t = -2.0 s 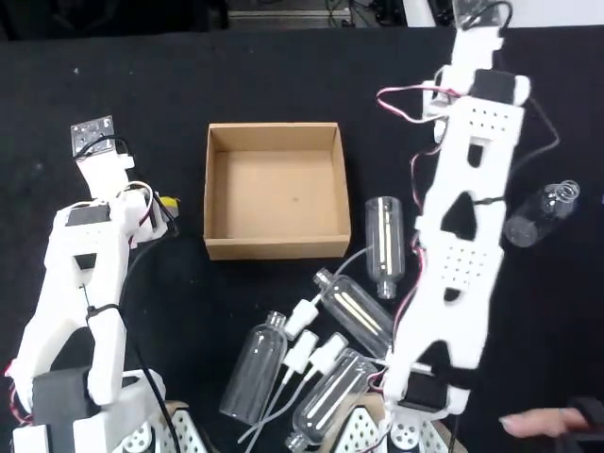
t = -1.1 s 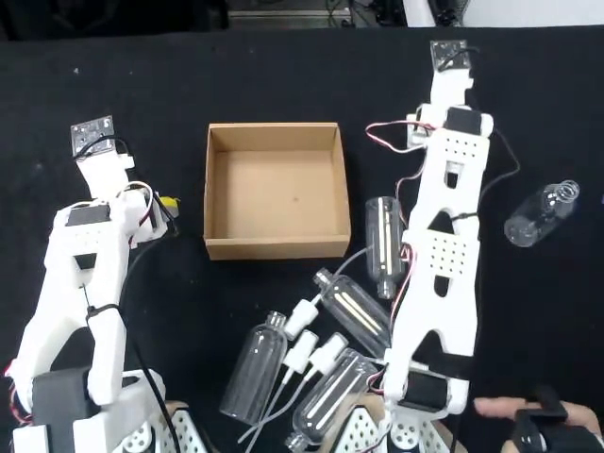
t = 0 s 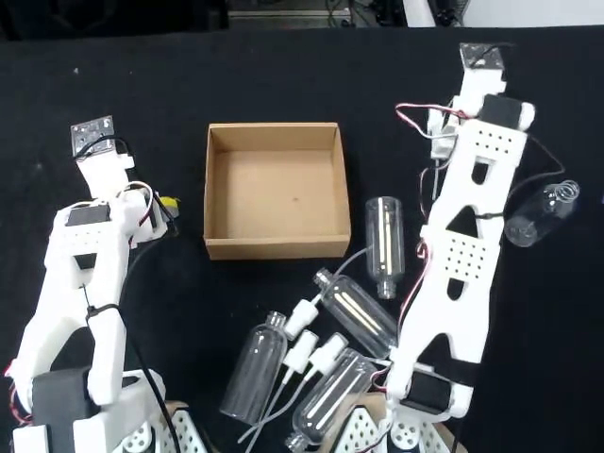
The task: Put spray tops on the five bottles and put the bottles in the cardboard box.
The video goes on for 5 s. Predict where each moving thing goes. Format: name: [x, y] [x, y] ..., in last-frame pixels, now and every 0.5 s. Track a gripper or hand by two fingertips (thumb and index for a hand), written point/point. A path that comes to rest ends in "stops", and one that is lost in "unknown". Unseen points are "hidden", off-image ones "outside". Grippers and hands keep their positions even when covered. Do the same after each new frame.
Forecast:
white spray top: [436, 140] [436, 140] [436, 140] hidden hidden hidden hidden hidden [469, 186] [480, 198] hidden
right gripper: [455, 138]/[476, 143] [480, 135]/[500, 142] [470, 127]/[492, 133] [447, 131]/[469, 135] [430, 132]/[451, 135] [429, 132]/[444, 134] [438, 136]/[449, 138] [447, 144]/[457, 146] [459, 164]/[469, 168] [474, 182]/[485, 186] [492, 228]/[502, 232]
human hand: outside outside outside [494, 449]/[488, 377] [474, 450]/[467, 375] [481, 450]/[476, 399] outside outside outside outside outside

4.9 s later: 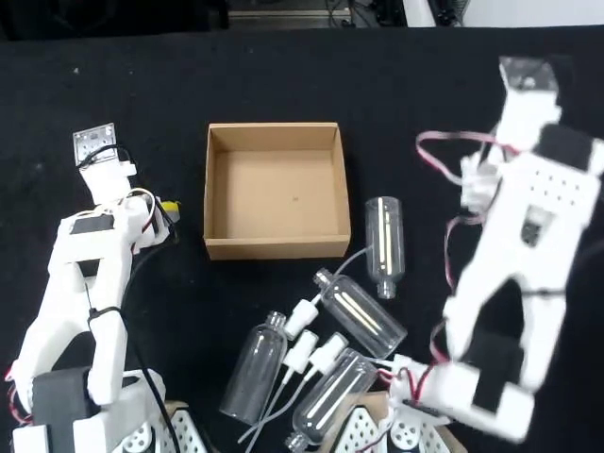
white spray top: hidden hidden [494, 357] [496, 355] hidden [509, 315] hidden hidden hidden hidden hidden
right gripper: [490, 206]/[500, 210] [501, 317]/[512, 322] [489, 340]/[499, 344] [492, 337]/[502, 342] [493, 326]/[503, 330] [506, 298]/[516, 304] outside outside outside outside [595, 130]/[602, 144]

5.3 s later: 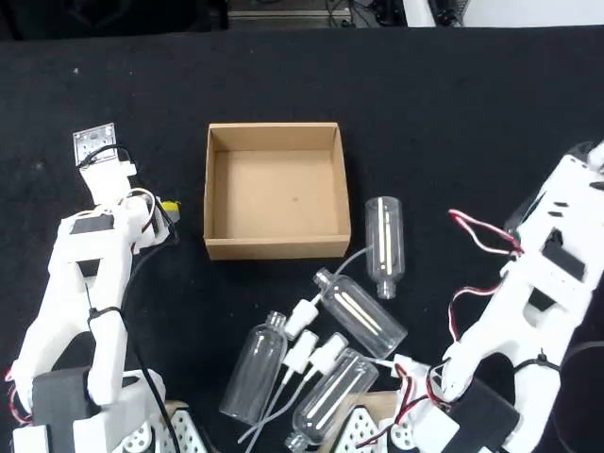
white spray top: [595, 159] [592, 170] [587, 177] [575, 185] [578, 184] [576, 177] [564, 161] [579, 184] [573, 195] [585, 207] [579, 202]
clear plastic bottle: [541, 214] [541, 214] [541, 214] hidden hidden hidden [528, 196] [541, 216] [536, 225] hidden hidden
right gripper: [587, 143]/[602, 156] [584, 152]/[602, 166] [576, 160]/[599, 182] [546, 182]/[585, 213] [533, 182]/[575, 216] [524, 180]/[566, 212] [522, 173]/[558, 200] [536, 192]/[568, 221] [529, 204]/[564, 233] stops

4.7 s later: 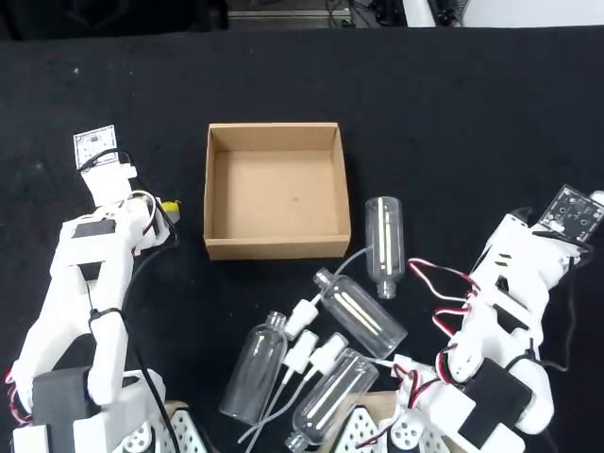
white spray top: [585, 207] [575, 198] [586, 205] [587, 205] [587, 205] [588, 206] [588, 206] [589, 206] [588, 206] [557, 196] [467, 153]
clear plastic bottle: hidden hidden hidden hidden hidden hidden hidden hidden hidden [522, 225] [440, 187]
right gripper: [528, 208]/[564, 236] [528, 208]/[563, 235] [535, 208]/[566, 235] [536, 208]/[567, 235] [538, 208]/[568, 235] [538, 209]/[568, 236] [536, 212]/[566, 237] [540, 208]/[569, 234] [542, 205]/[570, 231] [521, 198]/[550, 222] [432, 161]/[466, 178]

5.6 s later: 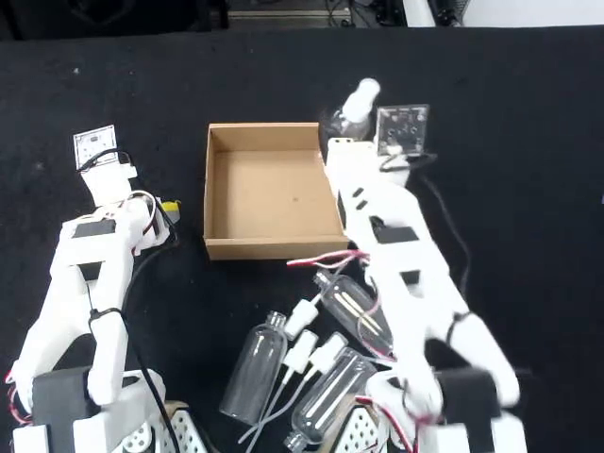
white spray top: [360, 102] [336, 103] [331, 99] [321, 100] [322, 99] [327, 99] [338, 101] [324, 103] [321, 103] [326, 103] [328, 103]
clear plastic bottle: [343, 143] [326, 143] [322, 142] [315, 143] [314, 141] [315, 141] [320, 142] stops
right gripper: [326, 118]/[364, 126] [308, 119]/[346, 123] [304, 118]/[343, 122] [298, 121]/[337, 120] [298, 121]/[336, 120] [299, 121]/[337, 120] [303, 120]/[342, 121] stops

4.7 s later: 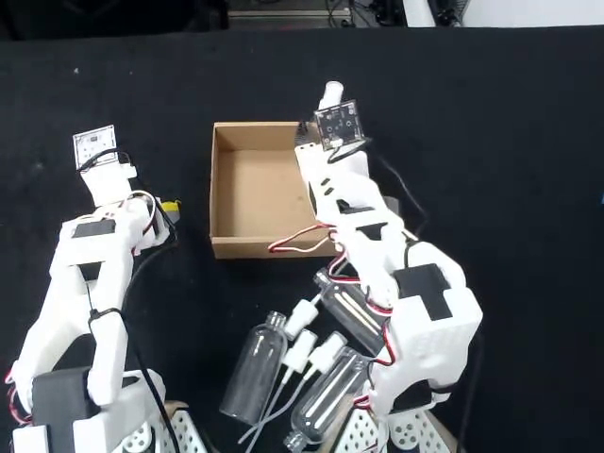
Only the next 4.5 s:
white spray top: [328, 103] [328, 103] [331, 98] [330, 95] [321, 98] [320, 105] [327, 115] [331, 111] [331, 111] hidden
right gripper: [302, 122]/[342, 119] [302, 122]/[342, 119] [303, 118]/[343, 116] [302, 116]/[343, 115] [297, 117]/[339, 115] [293, 118]/[341, 116] [293, 118]/[349, 118] [294, 119]/[352, 119] [296, 117]/[355, 116] [297, 100]/[359, 99]

